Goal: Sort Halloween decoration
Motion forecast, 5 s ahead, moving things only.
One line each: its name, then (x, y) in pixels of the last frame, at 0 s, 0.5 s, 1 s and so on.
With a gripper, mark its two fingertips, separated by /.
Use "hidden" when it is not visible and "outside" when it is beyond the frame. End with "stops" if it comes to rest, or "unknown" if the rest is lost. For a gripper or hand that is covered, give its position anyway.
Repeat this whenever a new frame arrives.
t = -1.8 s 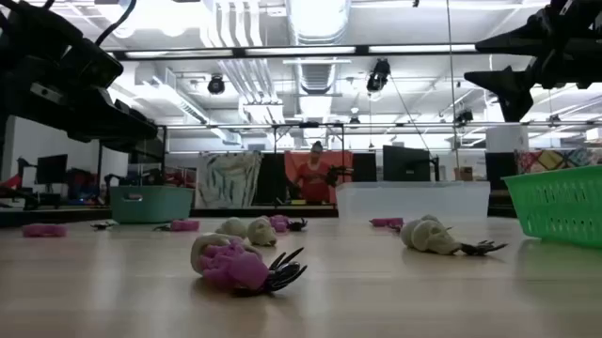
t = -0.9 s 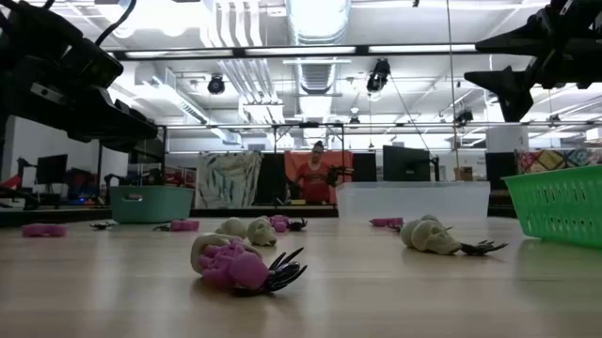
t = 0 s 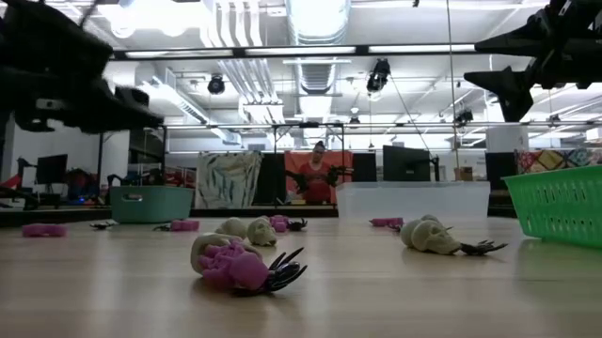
robot's left gripper: (161, 118)/(161, 118) (163, 17)/(163, 17) outside (174, 3)/(174, 3) (182, 16)/(182, 16) (185, 23)/(185, 23) (198, 21)/(198, 21) (232, 32)/(232, 32) (233, 37)/(233, 37) (234, 42)/(234, 42) (234, 43)/(234, 43)
robot's right gripper: (467, 66)/(460, 91) (466, 62)/(461, 92) (456, 72)/(455, 96) (438, 108)/(442, 130) (431, 140)/(440, 152) (442, 130)/(439, 140) (431, 135)/(427, 143) (425, 145)/(413, 154) (439, 192)/(422, 190) (445, 213)/(429, 208) (439, 229)/(424, 221)

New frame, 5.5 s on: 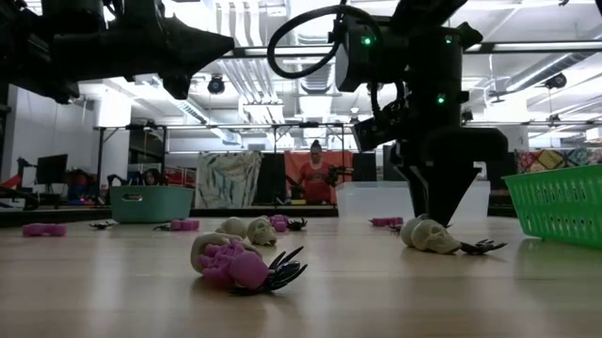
beige toy skull: (431, 225) (428, 216) (425, 206) (426, 183) (458, 136) (502, 102) hidden hidden hidden hidden hidden
robot's right gripper: (436, 238)/(425, 231) (431, 235)/(426, 231) (425, 227)/(422, 224) (409, 191)/(405, 192) (456, 140)/(450, 144) (568, 92)/(552, 99) outside outside outside/(600, 187) outside outside

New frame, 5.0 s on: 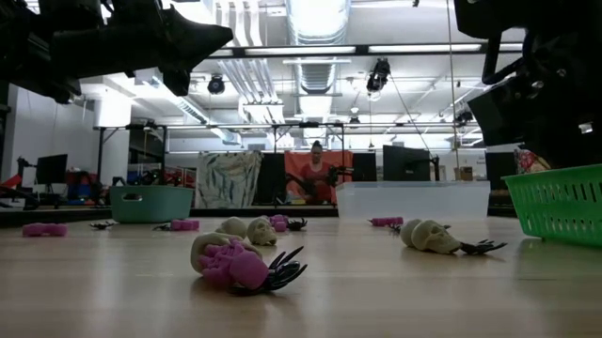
robot's left gripper: (232, 34)/(232, 34) (232, 34)/(232, 34) (233, 35)/(233, 35) (238, 29)/(238, 29) (263, 66)/(263, 66) (250, 126)/(250, 126) (271, 170)/(271, 170) (270, 207)/(260, 212) (281, 207)/(270, 213) (281, 212)/(270, 217) (278, 221)/(271, 225)
robot's right gripper: outside outside outside/(585, 217) (509, 116)/(490, 122) (409, 29)/(401, 37) (399, 24)/(393, 33) (403, 27)/(397, 38) (404, 30)/(398, 42) stops

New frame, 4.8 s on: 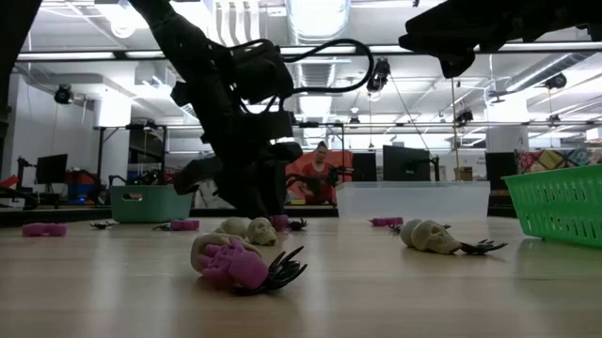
purple toy skeleton: (277, 223) (282, 214) (279, 177) (244, 120) (170, 156) (154, 178) (153, 178) hidden hidden hidden hidden
robot's left gripper: (279, 222)/(269, 228) (275, 223)/(274, 223) (272, 173)/(272, 173) (237, 123)/(237, 123) (154, 159)/(154, 159) (149, 172)/(149, 172) (149, 169)/(152, 171) (149, 163)/(154, 165) (193, 103)/(199, 101) (195, 70)/(201, 65) (217, 64)/(220, 56)
robot's right gripper: (404, 31)/(398, 44) (404, 31)/(398, 44) (404, 31)/(398, 43) (403, 31)/(397, 43) (403, 31)/(397, 43) (401, 33)/(396, 46) outside/(366, 12) (346, 38)/(353, 52) (323, 42)/(333, 52) (287, 26)/(294, 33) (406, 88)/(408, 89)

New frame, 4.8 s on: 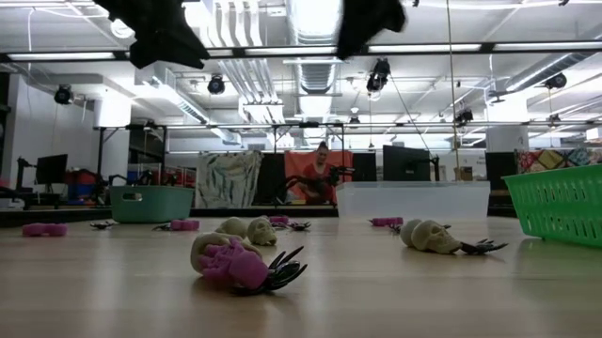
robot's left gripper: (205, 66)/(209, 59) (228, 74)/(230, 66) (233, 87)/(234, 78) (239, 103)/(241, 96) (262, 125)/(262, 122) (277, 165)/(278, 167) (291, 193)/(292, 198) (295, 207)/(296, 214) (296, 222)/(297, 229) (295, 227)/(295, 229) (296, 223)/(296, 223)
robot's right gripper: (343, 61)/(347, 64) (429, 115)/(426, 115) (428, 153)/(414, 155) (399, 174)/(392, 174) (356, 137)/(354, 140) (339, 98)/(340, 102) (340, 91)/(341, 96) stops

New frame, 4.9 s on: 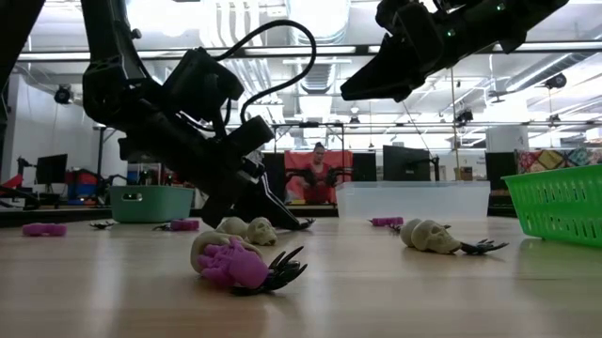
black toy spider: (304, 224) (306, 224) (308, 224) (309, 225) (312, 210) (320, 175) (335, 148) (373, 157) (402, 177) hidden hidden
robot's left gripper: (295, 226)/(295, 226) (301, 209)/(301, 209) (299, 212)/(299, 212) (299, 213)/(299, 213) (298, 214)/(298, 214) (283, 191)/(283, 191) (271, 125)/(271, 125) stops
robot's right gripper: (340, 92)/(341, 98) (344, 139)/(345, 143) (316, 190)/(319, 190) (303, 231)/(308, 225) (301, 231)/(302, 230) (306, 210)/(306, 210) (336, 143)/(336, 143) (370, 163)/(370, 163) (401, 179)/(401, 179) (428, 198)/(428, 198) (430, 202)/(430, 202)

